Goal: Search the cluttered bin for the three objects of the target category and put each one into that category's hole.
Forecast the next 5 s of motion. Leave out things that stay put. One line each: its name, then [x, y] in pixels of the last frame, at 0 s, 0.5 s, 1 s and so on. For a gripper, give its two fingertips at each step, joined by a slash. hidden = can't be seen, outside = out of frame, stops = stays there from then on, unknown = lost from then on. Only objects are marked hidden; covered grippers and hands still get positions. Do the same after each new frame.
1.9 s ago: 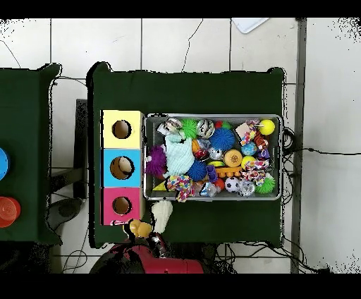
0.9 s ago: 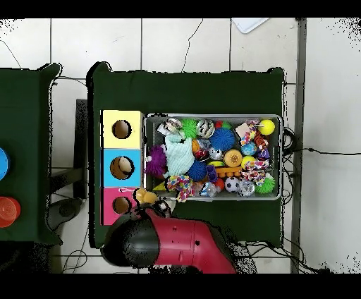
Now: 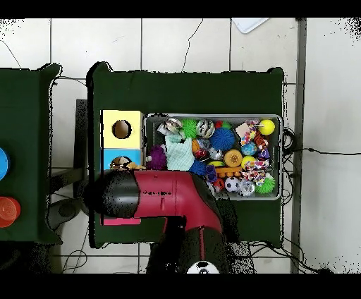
tan plush bear: [132, 169] [122, 169] [134, 191] [144, 210] [150, 216] [162, 215] [147, 215] [138, 214] [142, 199] [139, 200] [131, 202]
cream cloth: hidden hidden [150, 196] [147, 200] [149, 204] [162, 207] [161, 207] [160, 207] [156, 213] [154, 214] [153, 214]
gripper: [147, 179]/[147, 179] [137, 181]/[137, 181] [143, 200]/[143, 200] [150, 219]/[150, 219] [153, 226]/[153, 226] [175, 228]/[175, 228] [155, 226]/[155, 226] [145, 223]/[145, 223] [150, 207]/[150, 207] [144, 207]/[144, 207] [134, 212]/[134, 212]

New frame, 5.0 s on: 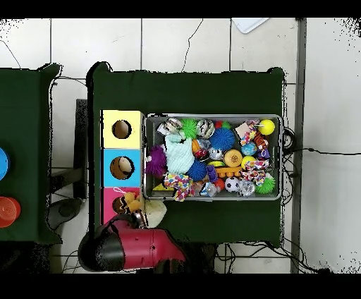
tan plush bear: [131, 202] [122, 209] [120, 204] stops
gripper: [134, 212]/[134, 212] [129, 220]/[129, 220] [123, 224]/[135, 219] [123, 223]/[134, 218] [126, 221]/[137, 217] [153, 214]/[165, 211] [170, 212]/[181, 210] [170, 211]/[180, 208] [165, 221]/[175, 218] [162, 225]/[172, 221] [157, 228]/[167, 225]

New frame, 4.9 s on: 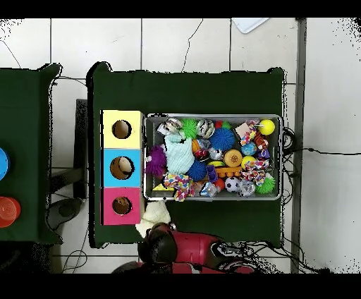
cream cloth: [153, 221] [153, 220] [153, 219] [158, 218] [169, 218] [175, 210] [174, 191] [174, 178] [177, 172] [181, 167] [185, 166]
colourful dotted cloth: [179, 186] [179, 186] [179, 186] [179, 186] [179, 186] [179, 185] [178, 175] [179, 171] hidden hidden [187, 176]
gripper: [158, 227]/[168, 224] [159, 230]/[159, 230] [160, 230]/[160, 230] [163, 230]/[163, 230] [171, 232]/[171, 232] [179, 211]/[179, 211] [181, 187]/[181, 187] [180, 175]/[180, 175] [180, 164]/[186, 162] [180, 158]/[193, 154] [201, 159]/[213, 156]

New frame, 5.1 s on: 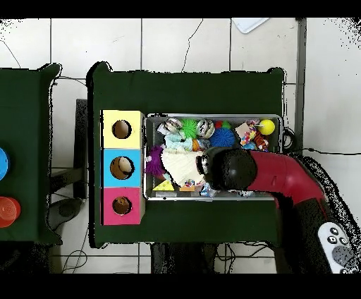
gripper: [206, 160]/[218, 157] [222, 164]/[233, 161] [223, 158]/[234, 154] [228, 138]/[238, 133] [239, 125]/[249, 120] [249, 124]/[258, 118] [253, 132]/[263, 126] [254, 141]/[263, 136] [255, 142]/[263, 136] [257, 141]/[262, 137] [260, 140]/[260, 140]

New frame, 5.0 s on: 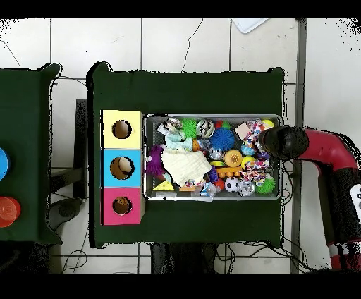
colourful dotted cloth: [254, 133] [254, 137] [248, 159] [226, 176] [212, 183] [217, 184] [221, 182] stops
colourful dotted cloth: [257, 171] [257, 171] [257, 171] hidden hidden [257, 171] [257, 171] [257, 171] [253, 170] [251, 165] [251, 158]
yellow ball: [267, 127] [268, 127] [260, 128] [258, 128] stops
gripper: [260, 140]/[260, 140] [262, 142]/[262, 142] [258, 158]/[258, 158] [235, 175]/[235, 175] [209, 190]/[217, 182] [209, 193]/[217, 186] [237, 193]/[246, 187] [259, 188]/[268, 183] [252, 179]/[261, 173] [249, 171]/[257, 165] [252, 160]/[261, 154]

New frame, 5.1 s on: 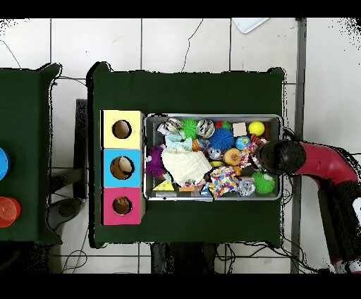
gripper: [253, 159]/[262, 153] [255, 160]/[264, 153] [261, 163]/[270, 156] [264, 162]/[270, 157] [266, 160]/[266, 160] [261, 167]/[263, 165] [258, 167]/[267, 161] [256, 154]/[265, 147] [256, 140]/[265, 133] [259, 128]/[269, 121] [257, 129]/[266, 122]

